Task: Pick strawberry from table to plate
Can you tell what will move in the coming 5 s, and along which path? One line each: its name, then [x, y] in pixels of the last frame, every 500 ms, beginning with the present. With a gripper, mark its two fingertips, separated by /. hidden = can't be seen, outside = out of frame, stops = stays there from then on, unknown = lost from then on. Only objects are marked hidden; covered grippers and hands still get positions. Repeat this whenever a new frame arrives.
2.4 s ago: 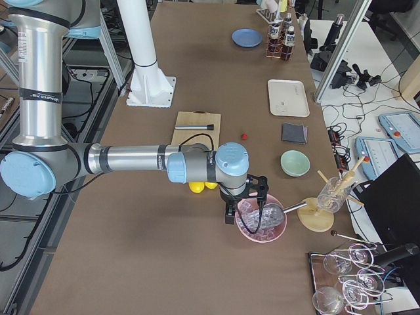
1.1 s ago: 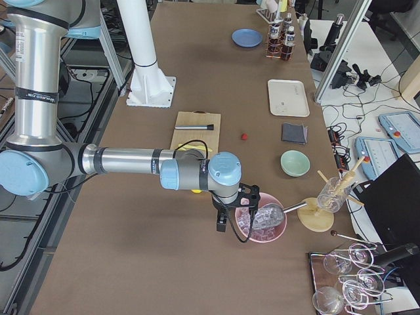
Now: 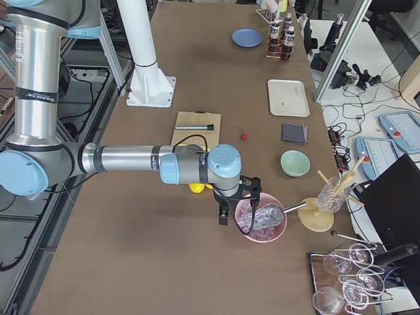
robot's left gripper: outside outside outside outside/[254, 1] [256, 6]/[254, 11] [251, 18]/[248, 23] [248, 23]/[246, 28] [248, 27]/[246, 33] [247, 29]/[245, 34] [246, 31]/[245, 34] [248, 34]/[248, 34]
robot's right gripper: [228, 196]/[225, 220] [227, 198]/[224, 221] [229, 197]/[226, 220] [236, 189]/[235, 212] [250, 169]/[250, 190] [257, 156]/[257, 175] stops

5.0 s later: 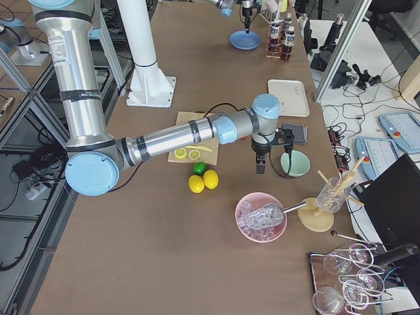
blue plate: [245, 40] [249, 41] [246, 46] [241, 53] [236, 68] [233, 80] [232, 86] [230, 92] stops
robot's left gripper: [247, 34]/[247, 34] [252, 33]/[252, 33] [250, 36]/[250, 36] [239, 45]/[239, 45] [231, 58]/[231, 58] [228, 76]/[228, 76] [225, 82]/[225, 83] [228, 77]/[230, 79] [231, 71]/[234, 74] [234, 69]/[236, 72] [235, 68]/[237, 71]
robot's right gripper: [259, 154]/[259, 173] [259, 155]/[259, 174] [261, 153]/[261, 172] [262, 149]/[262, 167] [261, 142]/[262, 159] [257, 136]/[257, 152] [253, 126]/[252, 141] [247, 121]/[247, 135] [245, 126]/[245, 140] [243, 128]/[243, 141] [244, 131]/[243, 142]

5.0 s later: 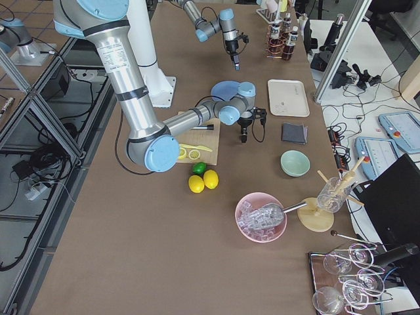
robot's left gripper: [234, 68]/[237, 71] [237, 65]/[240, 68] [247, 52]/[248, 56] [252, 30]/[250, 36] [253, 20]/[250, 26] [252, 17]/[250, 24] [253, 15]/[251, 22] [253, 15]/[250, 22] [250, 12]/[248, 18] outside/[247, 2] outside
robot's right gripper: [244, 131]/[243, 142] [246, 131]/[246, 136] [250, 112]/[250, 117] [234, 95]/[234, 99] [229, 92]/[229, 96] [229, 94]/[229, 97] [229, 94]/[229, 98] [229, 87]/[230, 96] [238, 84]/[238, 95] [243, 118]/[246, 132] [238, 164]/[243, 182]

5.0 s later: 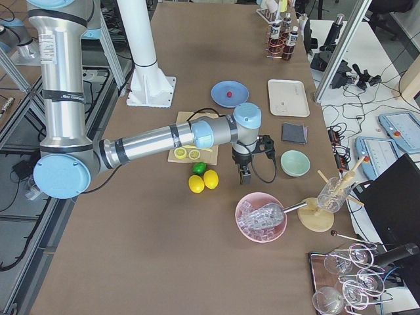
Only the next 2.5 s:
robot's right gripper: [239, 161]/[244, 179] [231, 189]/[234, 211] [230, 192]/[233, 215] stops

